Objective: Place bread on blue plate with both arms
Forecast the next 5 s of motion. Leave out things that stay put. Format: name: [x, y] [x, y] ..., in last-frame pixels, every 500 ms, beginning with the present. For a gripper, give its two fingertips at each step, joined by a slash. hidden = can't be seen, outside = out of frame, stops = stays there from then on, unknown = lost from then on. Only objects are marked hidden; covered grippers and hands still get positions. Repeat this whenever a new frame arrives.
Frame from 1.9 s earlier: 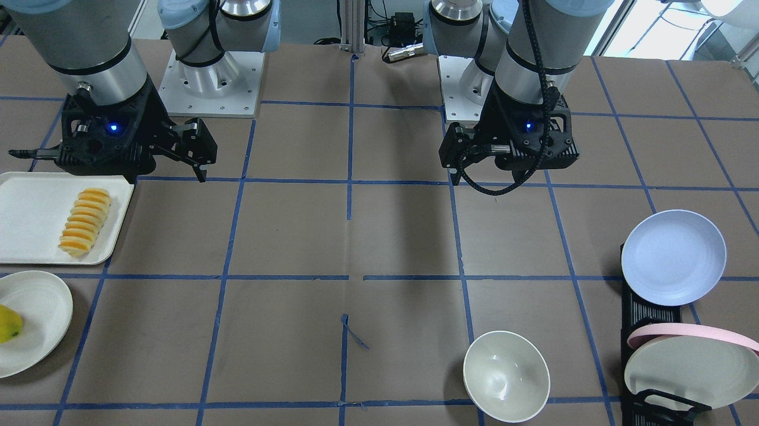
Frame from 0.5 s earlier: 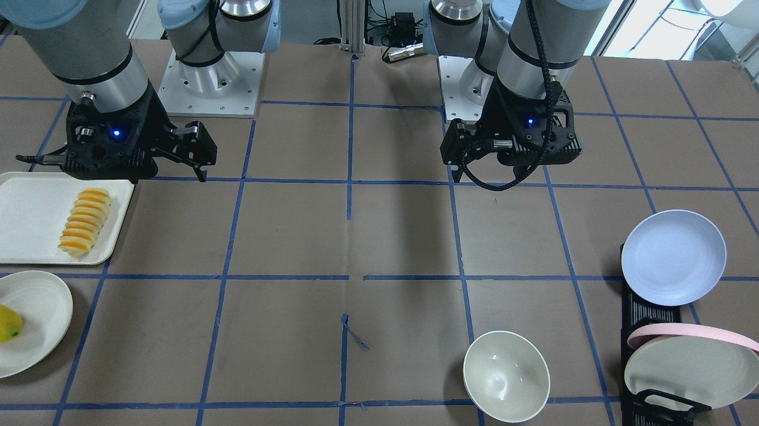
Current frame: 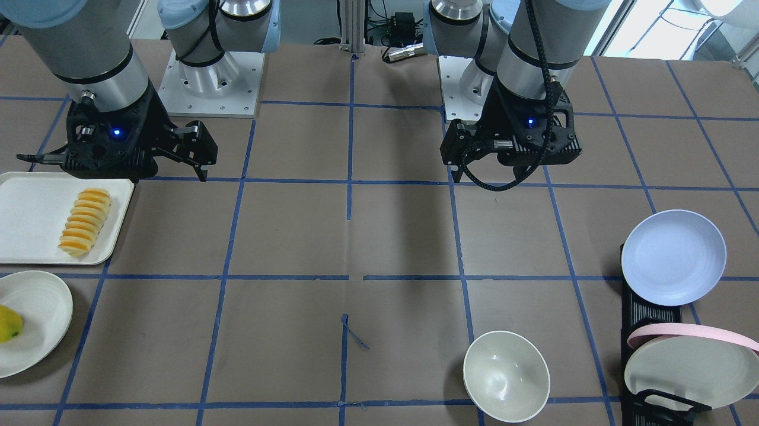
robot's left gripper: [514, 176]/[458, 178] [514, 176]/[458, 179] [514, 176]/[458, 179] [516, 176]/[461, 179] [520, 176]/[465, 179] [607, 182]/[561, 197] [694, 175]/[668, 202] [708, 176]/[686, 201] [715, 194]/[695, 220] [713, 204]/[696, 229] [709, 223]/[699, 240]
robot's right gripper: [203, 177]/[142, 178] [203, 178]/[142, 179] [202, 178]/[141, 178] [203, 178]/[142, 177] [203, 178]/[143, 177] [182, 181]/[124, 180] [131, 203]/[80, 200] [99, 219]/[53, 216] [95, 222]/[52, 223] [104, 221]/[63, 222] [109, 222]/[71, 223]

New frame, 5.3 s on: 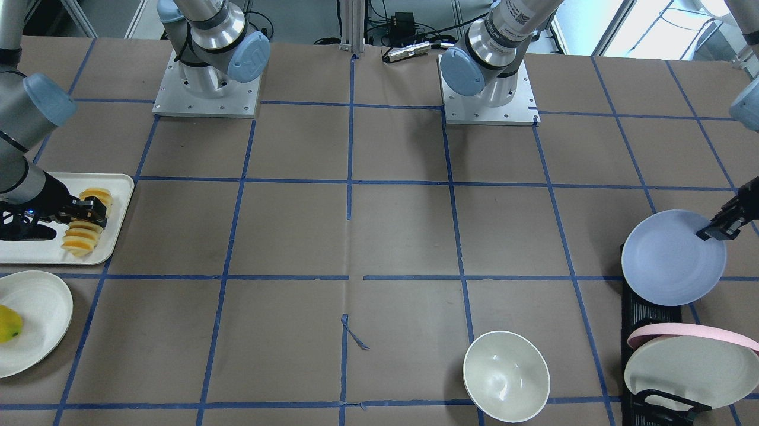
ridged yellow bread: [87, 221] [80, 223] [73, 225] [56, 224] [39, 226] [72, 231] [132, 236] [191, 242] [251, 254] [297, 266] [312, 272]
blue plate: [674, 257] [670, 242] [666, 226] [610, 221] [511, 249] [450, 263] [409, 272] [367, 280] [353, 283] stops
robot's left gripper: [706, 230]/[701, 238] [709, 229]/[709, 229] [704, 207]/[704, 207] [651, 196]/[651, 196] [554, 227]/[554, 227] [454, 248]/[454, 248] [406, 266]/[406, 266] [394, 267]/[381, 272] [416, 259]/[381, 270] [474, 218]/[426, 229] [504, 163]/[449, 171]
robot's right gripper: [107, 222]/[75, 223] [92, 223]/[85, 224] [83, 226]/[76, 226] [64, 226]/[58, 226] [48, 228]/[42, 229] [47, 236]/[40, 236] [110, 243]/[103, 243] [187, 243]/[180, 243] [254, 256]/[248, 256] [306, 264]/[300, 264] [338, 271]/[332, 271]

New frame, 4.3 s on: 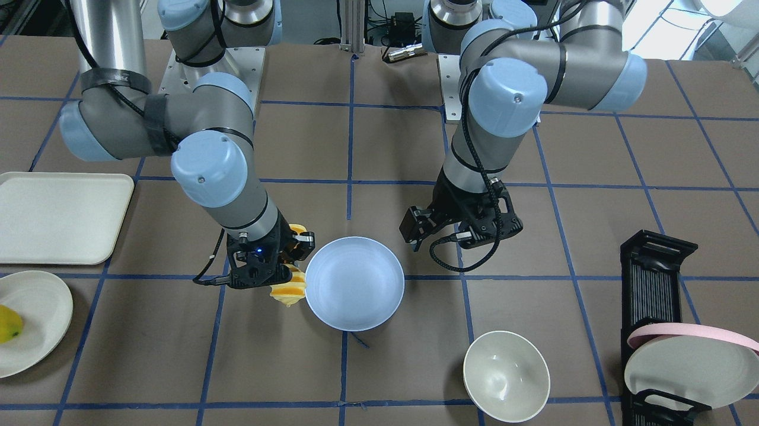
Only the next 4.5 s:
ridged yellow bread: [292, 264] [307, 270] [323, 276] [338, 282] stops
robot's left gripper: [458, 236]/[413, 248] [495, 173]/[442, 182] [505, 162]/[449, 167] [504, 163]/[448, 166] [506, 162]/[450, 164] [507, 163]/[451, 165] [507, 162]/[451, 164] [508, 162]/[451, 164] [511, 171]/[453, 173] [509, 172]/[451, 174]
robot's right gripper: [293, 264]/[287, 264] [330, 268]/[325, 269] [350, 276]/[333, 276] [357, 284]/[313, 283] [268, 268]/[213, 268] [220, 170]/[159, 173] [215, 175]/[155, 177] stops

